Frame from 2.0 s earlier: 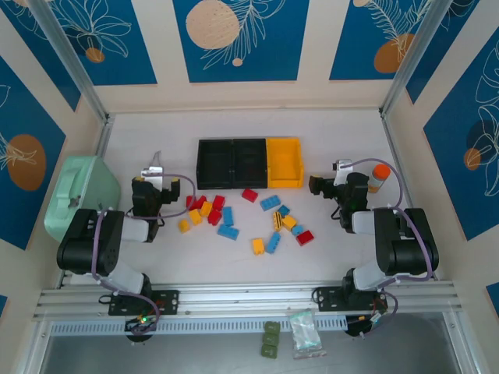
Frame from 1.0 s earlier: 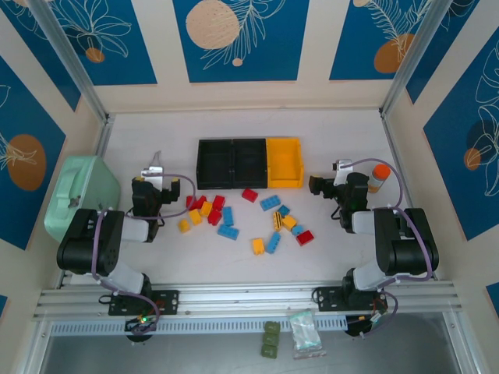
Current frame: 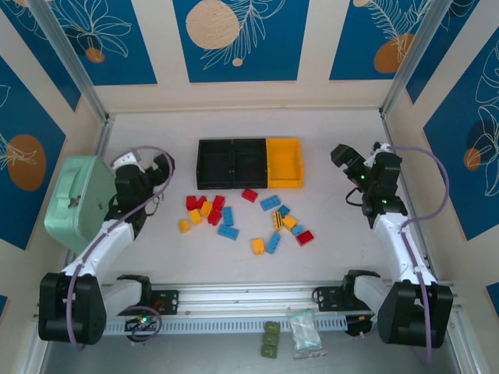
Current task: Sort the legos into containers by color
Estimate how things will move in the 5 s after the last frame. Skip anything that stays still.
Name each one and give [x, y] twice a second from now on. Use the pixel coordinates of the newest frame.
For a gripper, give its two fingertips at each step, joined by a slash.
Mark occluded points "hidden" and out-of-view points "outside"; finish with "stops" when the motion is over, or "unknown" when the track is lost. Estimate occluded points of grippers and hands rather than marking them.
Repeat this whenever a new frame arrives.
red lego brick: [305, 238] [305, 238] [305, 238] [305, 238] [309, 239] [313, 239] [313, 230] [304, 203] [284, 164] [282, 166] [274, 167]
robot's left gripper: [146, 169]/[166, 156] [184, 205]/[197, 198] [198, 232]/[211, 228] [207, 236]/[221, 232] [208, 238]/[223, 235] [210, 238]/[225, 235] [212, 238]/[227, 235] [215, 229]/[230, 226] [210, 227]/[226, 222] [208, 227]/[224, 223] [203, 229]/[220, 224]
robot's right gripper: [337, 150]/[355, 165] [305, 190]/[319, 198] [303, 226]/[320, 233] [301, 239]/[319, 245] [298, 239]/[317, 246] [308, 235]/[325, 242] [316, 236]/[323, 239] [301, 199]/[307, 201] [283, 162]/[289, 163] [280, 163]/[290, 165] [284, 154]/[297, 158]

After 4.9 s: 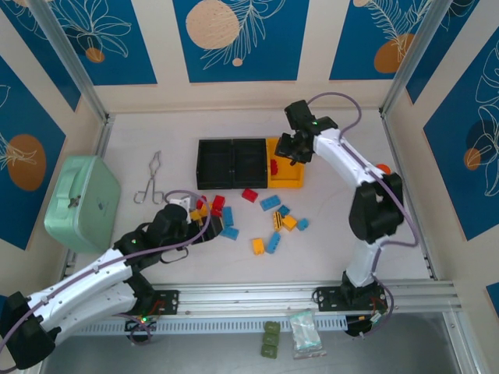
long blue lego brick: [273, 242] [273, 242] [273, 242] [273, 241] [272, 232] [269, 219] [262, 201] [254, 182] [251, 172] [253, 172] [255, 173]
robot's left gripper: [204, 228]/[221, 223] [209, 233]/[224, 229] [223, 237]/[239, 235] [220, 237]/[236, 234] [219, 237]/[235, 235] [208, 236]/[225, 233] [200, 236]/[218, 232] [197, 239]/[215, 234] [196, 239]/[213, 235] [191, 233]/[210, 229] [170, 230]/[190, 223]
robot's right gripper: [282, 154]/[294, 158] [289, 192]/[304, 194] [280, 228]/[297, 231] [272, 237]/[286, 240] [276, 237]/[281, 238] [265, 198]/[270, 199] [250, 160]/[255, 161] [248, 162]/[254, 163] [246, 163]/[256, 164] [262, 177]/[272, 178] [269, 214]/[280, 213]

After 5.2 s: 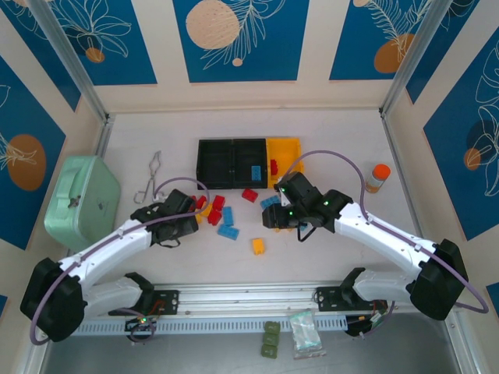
robot's left gripper: [170, 230]/[189, 223] [171, 229]/[188, 224] [178, 225]/[187, 223] [179, 222]/[186, 220] [199, 186]/[206, 185] [213, 165]/[220, 164] [210, 167]/[217, 167] [210, 167]/[221, 166] [208, 174]/[222, 173] [203, 210]/[217, 209] [207, 227]/[221, 226]
robot's right gripper: [267, 219]/[279, 218] [265, 218]/[276, 217] [263, 219]/[275, 219] [263, 219]/[274, 219] [262, 219]/[273, 219] [265, 224]/[277, 224] [268, 224]/[279, 224] [272, 221]/[284, 221] [284, 213]/[297, 215] [294, 212]/[307, 215] [300, 214]/[313, 219]

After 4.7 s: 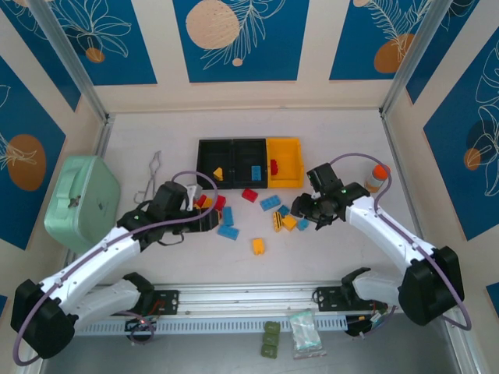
small blue lego brick: [302, 224] [302, 224] [305, 226] [293, 205] [265, 182] [247, 171] [246, 170] [246, 172] stops
robot's left gripper: [203, 219]/[217, 218] [209, 226]/[223, 225] [210, 229]/[224, 227] [211, 228]/[225, 225] [198, 230]/[212, 225] [193, 234]/[207, 228] [192, 237]/[207, 231] [194, 238]/[208, 232] [209, 239]/[224, 235] [216, 237]/[230, 234] [217, 237]/[231, 234]
robot's right gripper: [297, 212]/[311, 217] [300, 214]/[313, 220] [305, 226]/[311, 229] [298, 205]/[304, 207] [257, 170]/[263, 171] [246, 168]/[251, 169] [244, 168]/[253, 168] [253, 167]/[265, 167] [280, 201]/[294, 201] [291, 221]/[306, 221] [286, 225]/[301, 224]

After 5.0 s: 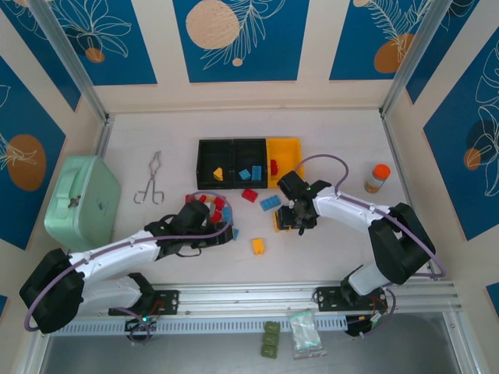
yellow lego brick: [288, 224] hidden hidden [292, 208] [292, 207] [291, 206] [291, 205] [284, 203] [239, 180] [211, 169] [209, 173]
small blue lego brick: [283, 210] [290, 198] hidden hidden hidden hidden hidden hidden [291, 196] hidden hidden
robot's left gripper: [217, 237]/[231, 234] [217, 237]/[231, 234] [217, 238]/[231, 234] [216, 237]/[231, 234] [198, 234]/[213, 230] [195, 236]/[210, 232] [196, 236]/[211, 232] [197, 235]/[212, 231] [194, 236]/[208, 231] [186, 241]/[201, 236] [184, 244]/[198, 238]
robot's right gripper: [286, 225]/[301, 224] [290, 222]/[305, 222] [294, 203]/[309, 205] [290, 206]/[306, 208] [288, 205]/[301, 208] [287, 204]/[302, 207] [287, 203]/[299, 206] [282, 201]/[293, 203] [235, 173]/[246, 173] [207, 164]/[217, 164] [204, 170]/[217, 170]

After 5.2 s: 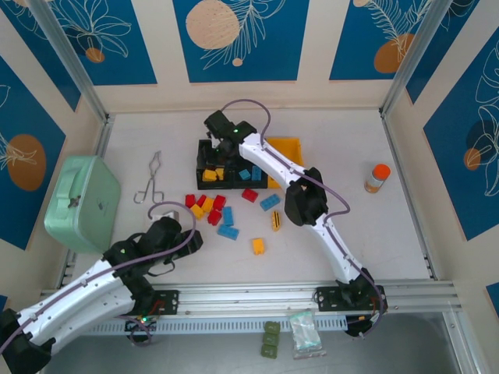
curved yellow lego brick: [258, 246] [258, 246] [258, 246] [258, 244] [257, 242] [245, 210] [225, 176] [211, 162] stops
robot's left gripper: [184, 244]/[199, 238] [185, 243]/[200, 238] [200, 241]/[215, 238] [201, 241]/[215, 238] [200, 244]/[215, 240] [200, 243]/[215, 239] [198, 243]/[213, 239] [197, 245]/[211, 241] [196, 246]/[210, 241] [197, 246]/[211, 241] [217, 236]/[232, 233]
robot's right gripper: [204, 167]/[218, 167] [218, 170]/[233, 169] [257, 223]/[273, 221] [253, 244]/[269, 242] [255, 243]/[263, 241] [241, 205]/[249, 204] [220, 173]/[228, 173] [208, 158]/[216, 159] [208, 158]/[220, 159] [227, 166]/[241, 166] [285, 193]/[301, 194]

